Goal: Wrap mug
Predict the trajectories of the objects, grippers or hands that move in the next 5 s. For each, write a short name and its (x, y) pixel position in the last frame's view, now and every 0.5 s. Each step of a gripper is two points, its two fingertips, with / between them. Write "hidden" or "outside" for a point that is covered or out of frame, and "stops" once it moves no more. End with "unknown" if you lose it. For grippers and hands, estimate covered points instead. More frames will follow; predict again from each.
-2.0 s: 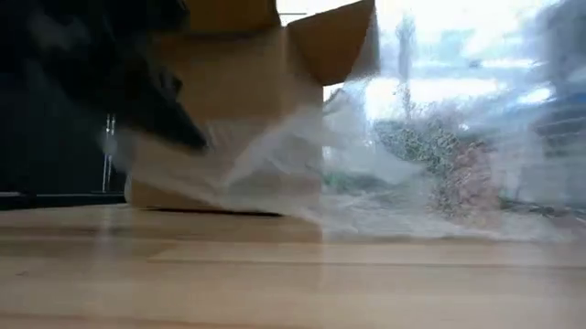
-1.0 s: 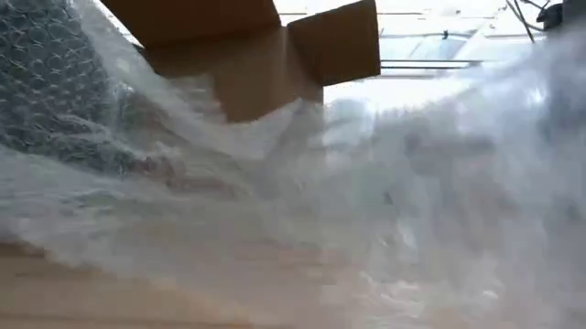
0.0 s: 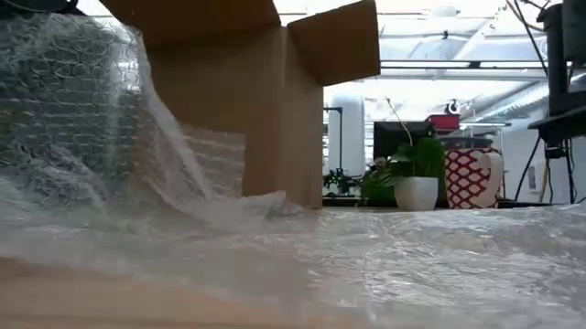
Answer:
clear bubble wrap sheet: (266, 215) (266, 218) (261, 238) (261, 239) (263, 240) (264, 239) (256, 229) (263, 239) (282, 250) (293, 256) (293, 255)
left gripper: (78, 123)/(73, 128) (64, 123)/(60, 128) outside outside outside (119, 137)/(143, 121) (105, 97)/(113, 91) (60, 121)/(74, 115) (46, 144)/(61, 137) (41, 169)/(54, 162) (55, 202)/(65, 196)
right gripper: outside (397, 154)/(406, 157) (370, 240)/(381, 245) (356, 240)/(367, 246) (356, 240)/(367, 246) (357, 241)/(368, 246) (364, 241)/(375, 247) (368, 242)/(379, 249) (428, 187)/(437, 189) (495, 145)/(505, 144) (533, 207)/(555, 213)

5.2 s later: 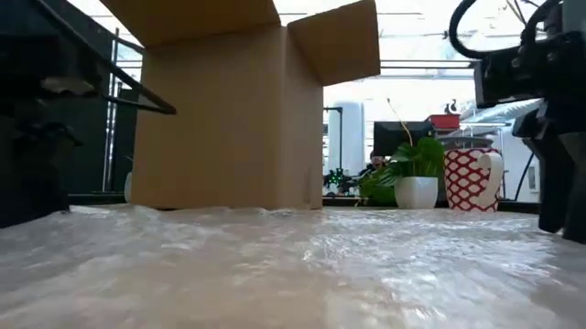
red and white patterned mug: (472, 180) (472, 180) (472, 180) (472, 180) (472, 180) (466, 151) (442, 97) (410, 69) (386, 105) (367, 136) (371, 148)
left gripper: (60, 216)/(70, 210) (75, 171)/(91, 167) (113, 100)/(121, 94) (119, 92)/(127, 87) stops
right gripper: (548, 231)/(575, 240) (525, 136)/(546, 140) (470, 72)/(477, 76) (455, 141)/(463, 137) (456, 181)/(466, 174) (452, 162)/(458, 156) (428, 106)/(436, 100) (399, 82)/(409, 75) (372, 121)/(381, 110) (353, 145)/(359, 134) (366, 112)/(357, 111)

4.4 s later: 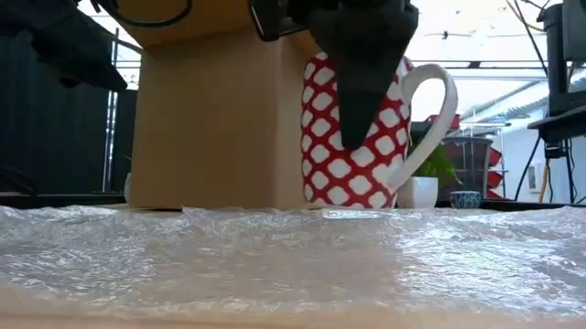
clear bubble wrap sheet: (293, 251) (293, 253) (293, 255) (293, 255) (293, 255) (293, 255) (294, 255) (296, 253) (310, 245) (341, 206) (345, 189)
red and white patterned mug: (366, 133) (370, 145) (374, 157) stops
right gripper: (350, 152)/(359, 139) (364, 119)/(357, 116) (377, 86)/(355, 93) outside outside outside outside outside outside (490, 32)/(499, 41) (431, 20)/(441, 28)

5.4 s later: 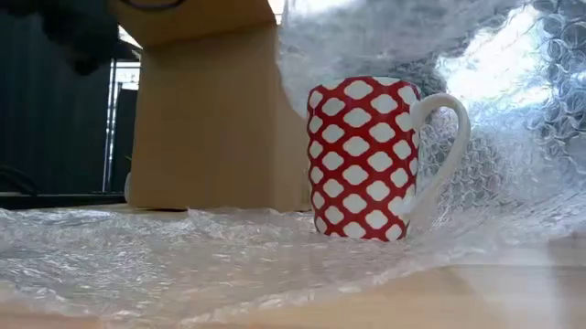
clear bubble wrap sheet: (342, 183) (342, 183) (342, 183) (342, 181) (343, 180) (344, 176) (346, 170) (348, 164) (350, 166) stops
left gripper: (82, 75)/(93, 69) (194, 52)/(201, 46) (317, 99)/(318, 84) (321, 99)/(325, 78) (324, 100)/(332, 72) stops
right gripper: outside outside outside outside (410, 44)/(421, 41) (401, 50)/(412, 48) (385, 61)/(396, 58) (369, 71)/(380, 69) (380, 42)/(391, 40) (399, 19)/(410, 18) (427, 61)/(438, 63)

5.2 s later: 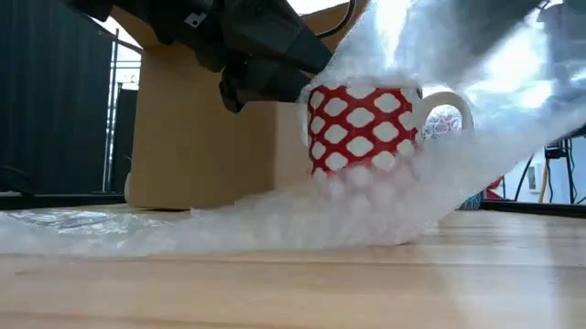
clear bubble wrap sheet: (348, 168) (293, 199) (307, 203) (302, 196) (302, 196) (304, 196) (312, 199) (316, 198) (316, 201) (316, 209) (340, 211)
red and white patterned mug: (375, 159) (348, 155) (353, 162) (353, 162) (357, 161) (358, 161) (361, 161) (362, 161) (361, 160) (359, 159) (356, 158)
left gripper: (324, 96)/(335, 69) (307, 110)/(328, 93) (316, 96)/(337, 64) (320, 111)/(342, 101) (324, 114)/(344, 102) (324, 114)/(344, 102) (322, 97)/(349, 73) (291, 75)/(304, 42) (283, 77)/(284, 50) (302, 94)/(304, 82) (300, 84)/(307, 69)
right gripper: (438, 78)/(449, 80) (359, 71)/(370, 73) (385, 77)/(396, 79) (371, 82)/(382, 84) (383, 75)/(394, 77) outside (377, 93)/(388, 93) (368, 107)/(379, 107) (358, 118)/(369, 118) (351, 118)/(362, 118) (359, 88)/(371, 88)

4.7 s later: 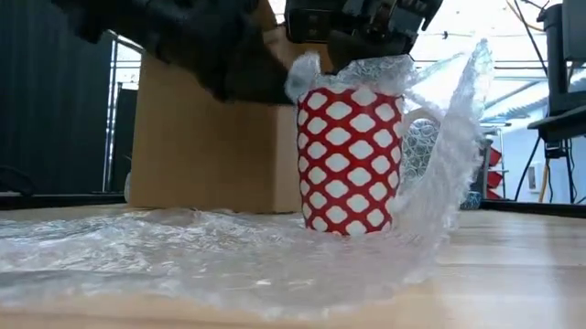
clear bubble wrap sheet: (316, 212) (349, 209) (353, 203) (352, 201) (350, 203) (349, 204) (348, 205) (344, 198) stops
left gripper: (309, 101)/(311, 94) (302, 83)/(310, 67) (322, 106)/(327, 94) (323, 106)/(328, 94) (323, 106)/(327, 93) (322, 106)/(325, 92) (301, 81)/(302, 59) (303, 83)/(321, 61) (311, 90)/(333, 73) (315, 93)/(337, 80) (315, 93)/(337, 81)
right gripper: (348, 119)/(359, 119) (356, 72)/(378, 71) (342, 44)/(395, 41) (390, 36)/(415, 38) (373, 68)/(394, 70) (355, 101)/(373, 102) (348, 114)/(364, 114) (353, 109)/(369, 109) (354, 93)/(369, 93) (352, 75)/(367, 75) (351, 67)/(366, 67)

